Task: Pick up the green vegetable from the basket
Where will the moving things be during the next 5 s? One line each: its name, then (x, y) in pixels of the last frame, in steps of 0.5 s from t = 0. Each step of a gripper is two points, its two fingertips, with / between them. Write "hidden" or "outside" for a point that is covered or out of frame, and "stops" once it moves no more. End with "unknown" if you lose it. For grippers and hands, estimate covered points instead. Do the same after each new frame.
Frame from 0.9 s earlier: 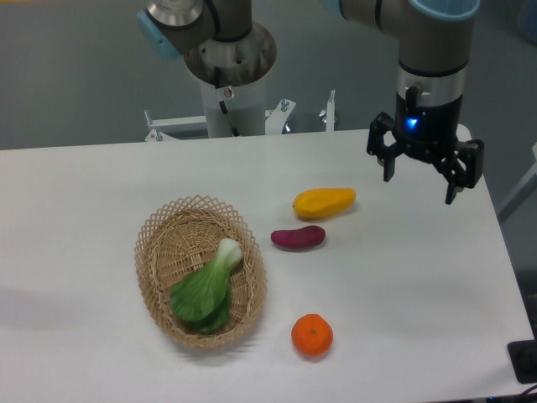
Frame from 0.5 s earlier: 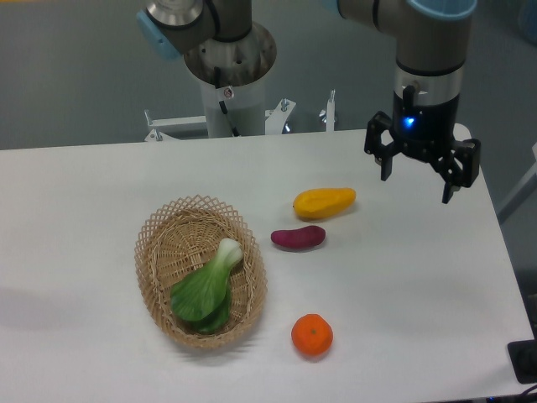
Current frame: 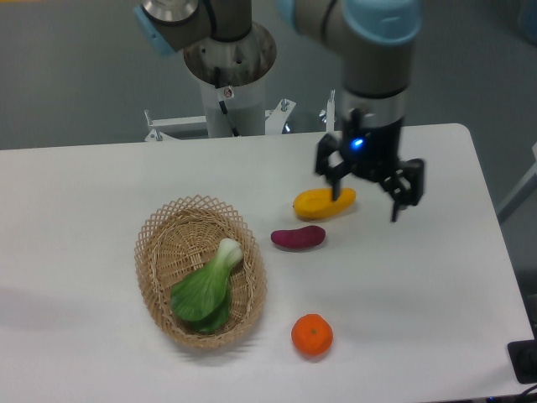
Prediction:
green bok choy: (206, 288) (206, 288) (206, 288) (206, 288) (206, 288) (206, 288) (203, 285) (207, 288) (227, 291) (282, 264) (324, 241)
gripper: (395, 213)/(341, 193) (320, 246)/(264, 236) (253, 254)/(209, 234) (235, 261)/(198, 237) (238, 261)/(202, 237) (236, 262)/(201, 239) (228, 260)/(212, 249) (232, 259)/(222, 253) (253, 257)/(241, 251) (316, 231)/(303, 222) (351, 210)/(338, 201)

